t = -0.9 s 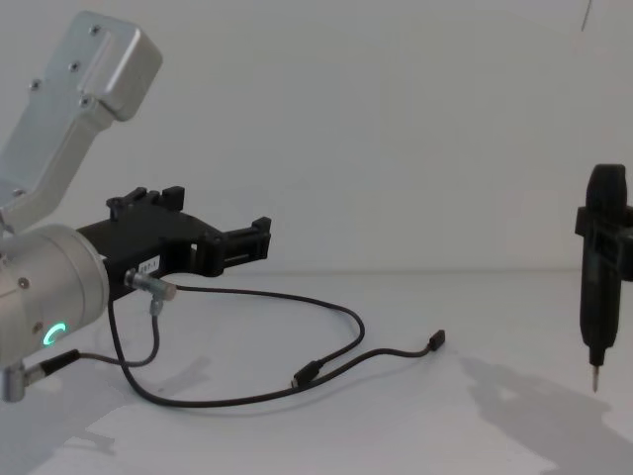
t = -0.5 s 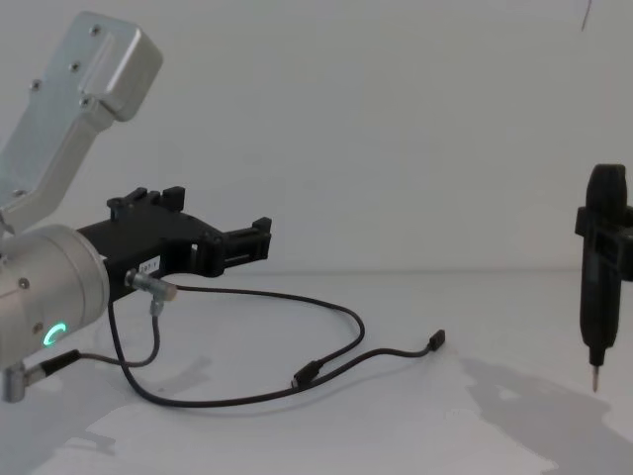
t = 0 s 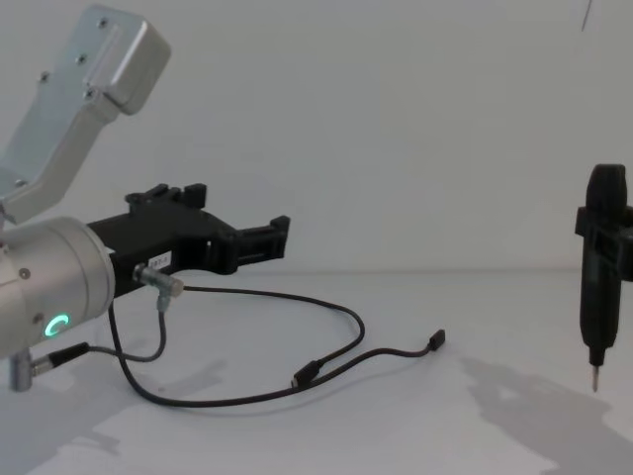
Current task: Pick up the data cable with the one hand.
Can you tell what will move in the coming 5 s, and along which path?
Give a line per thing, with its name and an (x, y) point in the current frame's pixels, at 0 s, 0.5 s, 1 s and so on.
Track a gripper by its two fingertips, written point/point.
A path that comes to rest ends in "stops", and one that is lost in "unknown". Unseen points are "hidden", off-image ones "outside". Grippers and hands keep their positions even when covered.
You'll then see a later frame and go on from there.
black data cable: (271, 348) (271, 348) (271, 348) (271, 348) (271, 348) (271, 348) (271, 348) (271, 343) (271, 338) (262, 320) (260, 310)
left gripper: (198, 196)/(282, 236) (247, 229)/(324, 267) (273, 271)/(344, 310) (297, 297)/(365, 336) (320, 311)/(386, 351) (342, 326)/(407, 366) (361, 339)/(405, 367) (365, 332)/(391, 350) (368, 324)/(376, 332) (346, 277)/(350, 284) (334, 248)/(339, 255)

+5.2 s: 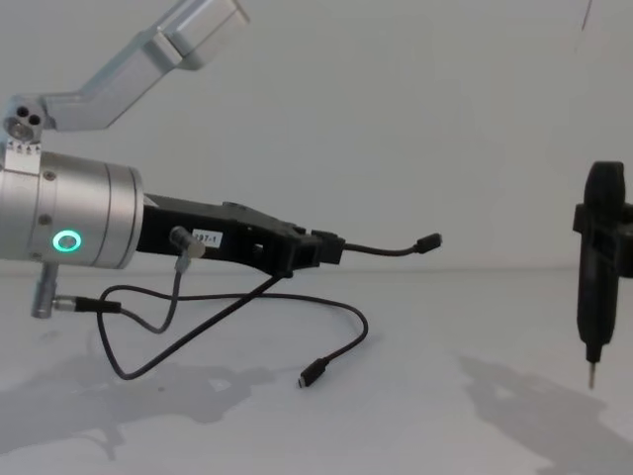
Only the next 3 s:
black test pen: (600, 266) (544, 188) (526, 172) (508, 156) (490, 140) (482, 137) (474, 134)
right gripper: (579, 219)/(610, 215) (530, 139)/(562, 140) (513, 123)/(544, 125) (497, 108)/(527, 111) (480, 93)/(509, 97) (473, 91)/(503, 95) (467, 89)/(497, 93)

